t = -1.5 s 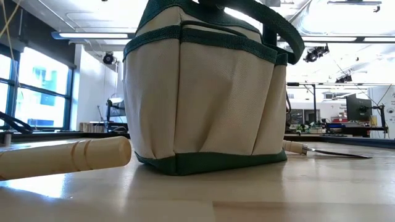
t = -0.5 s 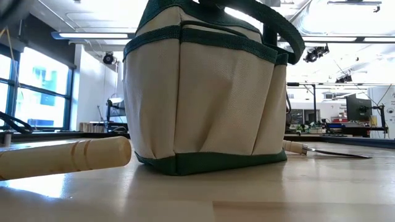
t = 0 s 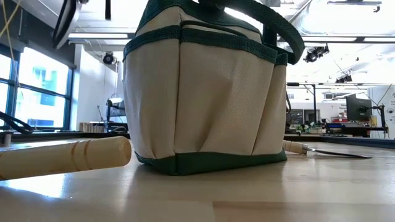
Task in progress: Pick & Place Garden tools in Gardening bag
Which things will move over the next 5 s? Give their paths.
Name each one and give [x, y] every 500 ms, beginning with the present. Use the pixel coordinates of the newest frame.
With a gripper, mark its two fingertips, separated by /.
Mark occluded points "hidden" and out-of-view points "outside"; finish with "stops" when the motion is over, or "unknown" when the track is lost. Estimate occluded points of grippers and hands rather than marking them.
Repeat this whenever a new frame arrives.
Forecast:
beige and green gardening bag: [207, 86] [207, 86] [207, 86] [207, 86] [207, 86] [206, 87] [209, 87] [215, 87] [230, 86] [223, 86] [225, 86]
dark pruning shears with wrist strap: [77, 9] [90, 8] [103, 7] [123, 6] [149, 6] [155, 11] [161, 14] [170, 16] [187, 19] [170, 22] [175, 31]

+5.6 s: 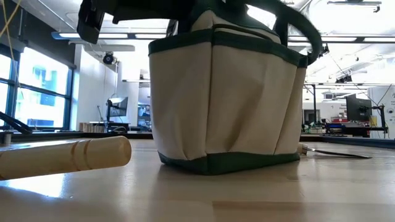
robot's left gripper: outside outside outside outside outside outside outside outside outside [89, 55]/[16, 8] [71, 143]/outside

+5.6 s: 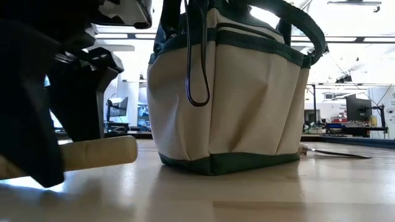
narrow trowel with wooden handle: [44, 160] [39, 165] [30, 162] hidden hidden hidden hidden hidden hidden hidden hidden
robot's left gripper: [93, 140]/[52, 154] [73, 147]/[62, 149] [44, 65]/[32, 62] outside outside stops

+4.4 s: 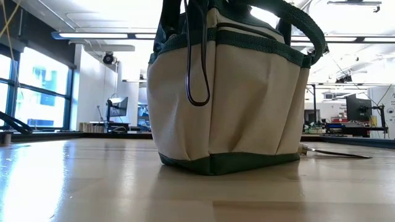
narrow trowel with wooden handle: hidden hidden hidden hidden [351, 3] [302, 7] [276, 11] [272, 16] [260, 28] [261, 52] [261, 52]

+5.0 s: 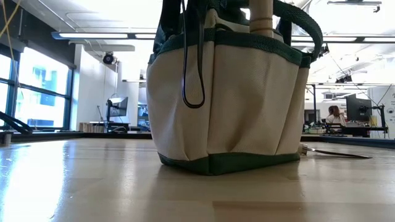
robot's right gripper: outside outside outside [267, 48]/[280, 49] [257, 86]/[270, 88] [258, 113]/[270, 113] [262, 128]/[274, 128] [256, 137]/[270, 137] [256, 141]/[270, 140] [257, 145]/[271, 145] [260, 146]/[268, 145]

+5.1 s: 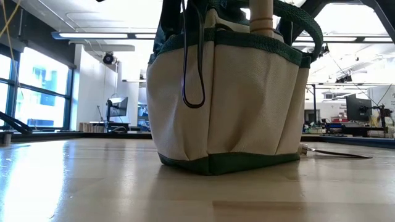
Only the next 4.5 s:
wide metal trowel: hidden hidden hidden [329, 12] [369, 22] [384, 22] [346, 18] [307, 15] [302, 10] [293, 11]
robot's right gripper: [262, 146]/[266, 145] [261, 141]/[264, 141] [256, 72]/[258, 73] [297, 3]/[297, 7] outside outside outside outside outside outside

